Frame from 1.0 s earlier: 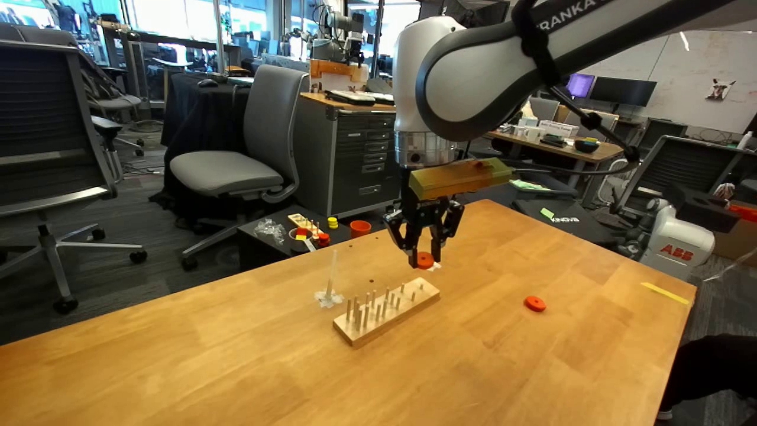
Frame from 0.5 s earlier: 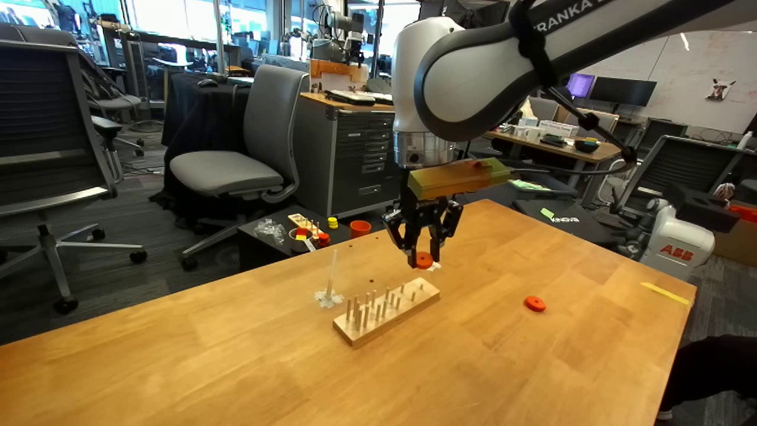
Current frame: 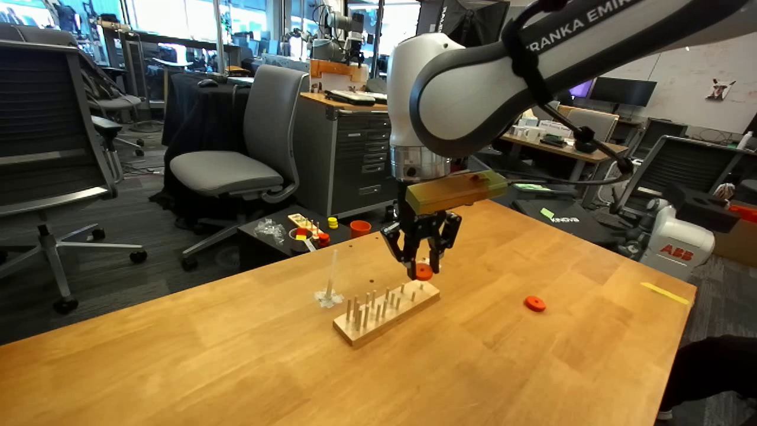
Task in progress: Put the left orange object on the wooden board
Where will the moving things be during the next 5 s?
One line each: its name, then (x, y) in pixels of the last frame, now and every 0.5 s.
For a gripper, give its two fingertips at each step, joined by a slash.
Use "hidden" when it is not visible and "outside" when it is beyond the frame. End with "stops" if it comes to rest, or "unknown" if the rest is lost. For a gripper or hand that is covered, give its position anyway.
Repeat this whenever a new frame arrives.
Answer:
orange disc: (422, 272) (420, 279) (416, 286) stops
gripper: (433, 271)/(414, 277) (432, 279)/(413, 285) (427, 285)/(408, 291) stops

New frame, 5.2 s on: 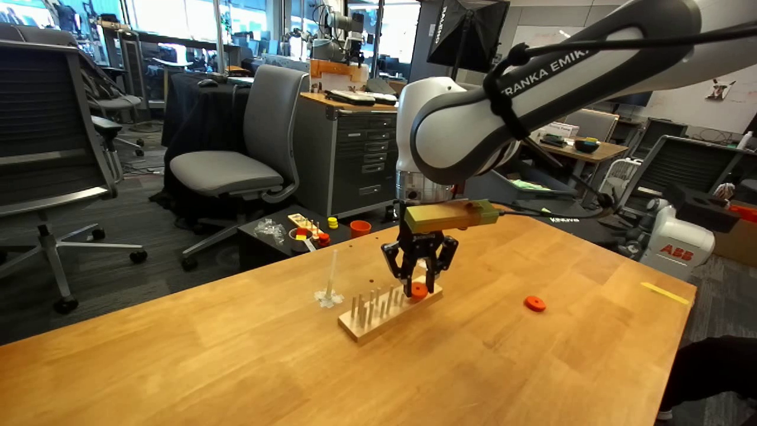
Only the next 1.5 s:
gripper: (429, 291)/(410, 295) (433, 290)/(403, 295) (429, 225)/(386, 233) (442, 190)/(402, 202)

